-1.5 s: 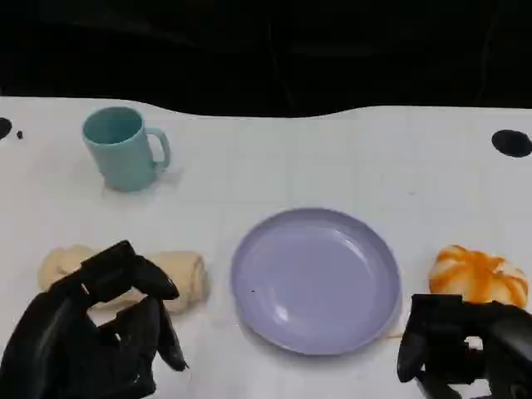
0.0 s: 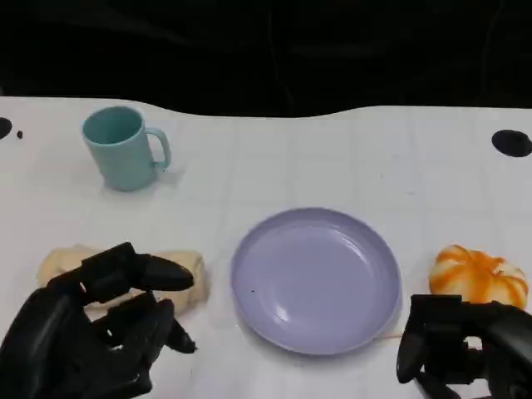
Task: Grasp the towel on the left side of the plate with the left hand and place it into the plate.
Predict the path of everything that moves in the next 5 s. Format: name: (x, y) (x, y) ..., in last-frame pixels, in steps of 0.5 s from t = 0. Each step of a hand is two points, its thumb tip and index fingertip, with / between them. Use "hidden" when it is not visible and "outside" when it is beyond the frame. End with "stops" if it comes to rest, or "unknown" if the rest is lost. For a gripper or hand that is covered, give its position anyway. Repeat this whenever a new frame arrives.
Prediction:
rolled beige towel: (123, 280) (123, 280) (123, 281) (124, 283) (124, 285) (125, 269) (200, 232) (270, 240) (293, 271) (298, 284) (298, 284)
left black robot hand: (194, 348)/(192, 281) (181, 328)/(187, 231) (168, 314)/(181, 209) (155, 313)/(172, 231) (141, 311)/(163, 252) (145, 295)/(158, 245) (221, 260)/(236, 205) (282, 267)/(304, 216) (292, 278)/(324, 190) (266, 278)/(297, 182) (222, 278)/(254, 226)
right black robot hand: (449, 397)/(402, 381) (448, 397)/(401, 382) (446, 397)/(401, 384) (441, 397)/(401, 387) (437, 397)/(401, 390) (438, 397)/(405, 392) (441, 397)/(408, 392) (437, 397)/(405, 393) stops

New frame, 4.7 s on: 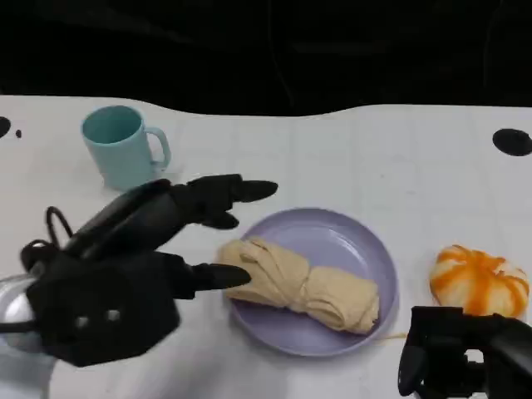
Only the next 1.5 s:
left black robot hand: (249, 277)/(277, 187) (211, 314)/(231, 251) (194, 369)/(193, 293) (193, 372)/(186, 301)
right black robot hand: (435, 397)/(404, 395) (435, 397)/(403, 391) (443, 397)/(407, 388) (451, 397)/(411, 387)

